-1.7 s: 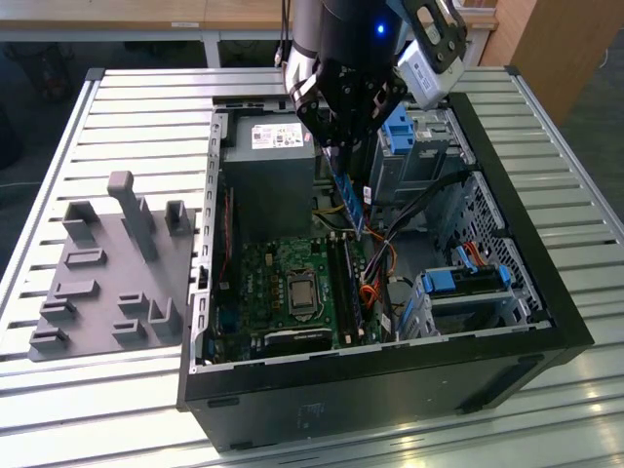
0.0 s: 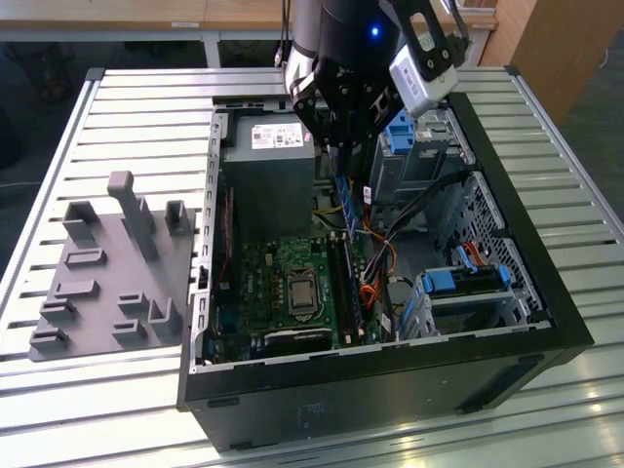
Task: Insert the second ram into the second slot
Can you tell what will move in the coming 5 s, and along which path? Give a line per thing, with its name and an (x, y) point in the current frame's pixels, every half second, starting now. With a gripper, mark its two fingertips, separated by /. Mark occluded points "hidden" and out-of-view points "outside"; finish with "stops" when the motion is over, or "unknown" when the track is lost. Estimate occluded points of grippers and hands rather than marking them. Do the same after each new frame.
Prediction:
blue RAM stick: (341, 185) (341, 186) (341, 187) (341, 189) (341, 191) (341, 194) (341, 196) (341, 198) stops
black robot gripper: (335, 176)/(345, 175) (335, 177)/(345, 175) (335, 179)/(345, 177) (335, 180)/(345, 178) (335, 183)/(345, 181) (335, 186)/(345, 184) (335, 188)/(345, 187) (335, 190)/(345, 189) stops

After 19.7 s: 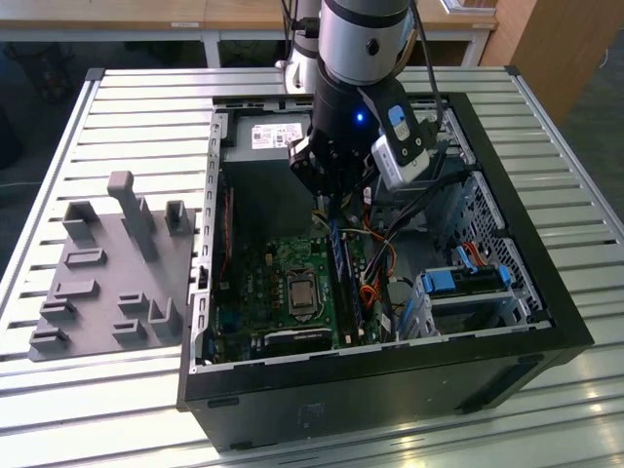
blue RAM stick: (335, 231) (335, 232) (336, 234) (336, 238) (336, 241) (336, 245) (337, 251) (337, 257) (337, 262) (338, 265) (338, 268)
black robot gripper: (331, 223)/(339, 222) (330, 225)/(339, 224) (330, 227)/(339, 226) (330, 230)/(340, 229) (331, 234)/(340, 233) (331, 238)/(340, 237) (332, 244)/(341, 243) (332, 250)/(341, 249) (332, 255)/(341, 254) (333, 258)/(342, 257) (333, 261)/(342, 260)

